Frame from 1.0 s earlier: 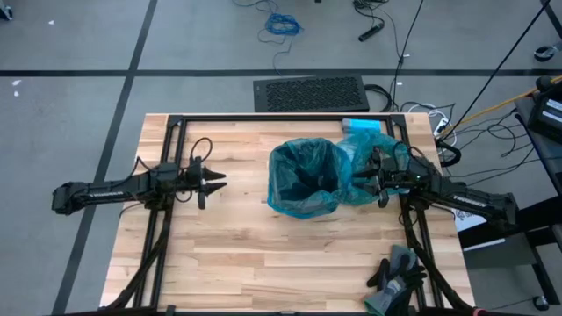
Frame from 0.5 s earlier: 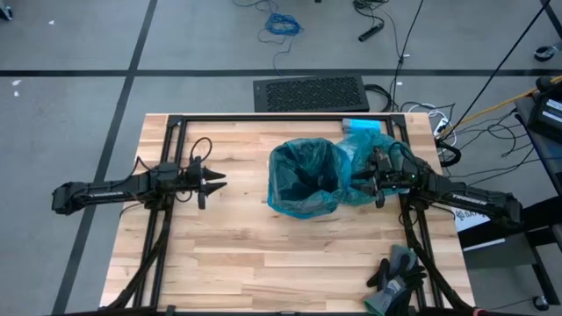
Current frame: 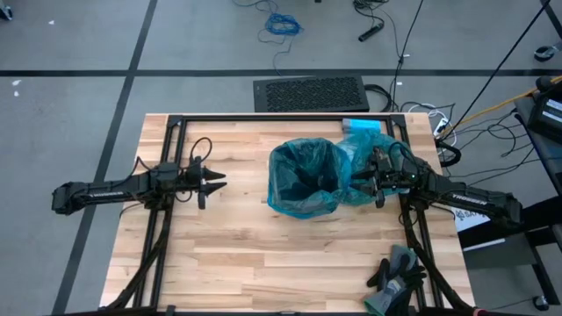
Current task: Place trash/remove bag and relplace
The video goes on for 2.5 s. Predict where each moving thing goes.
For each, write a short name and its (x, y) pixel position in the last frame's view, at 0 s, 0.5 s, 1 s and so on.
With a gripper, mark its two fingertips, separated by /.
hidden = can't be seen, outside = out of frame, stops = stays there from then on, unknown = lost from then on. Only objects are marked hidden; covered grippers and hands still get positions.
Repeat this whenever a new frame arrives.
robot's right gripper: (349, 184)/(348, 178) (349, 184)/(348, 178) (349, 184)/(348, 178) (349, 188)/(348, 181) (350, 195)/(348, 188) (350, 195)/(348, 188)

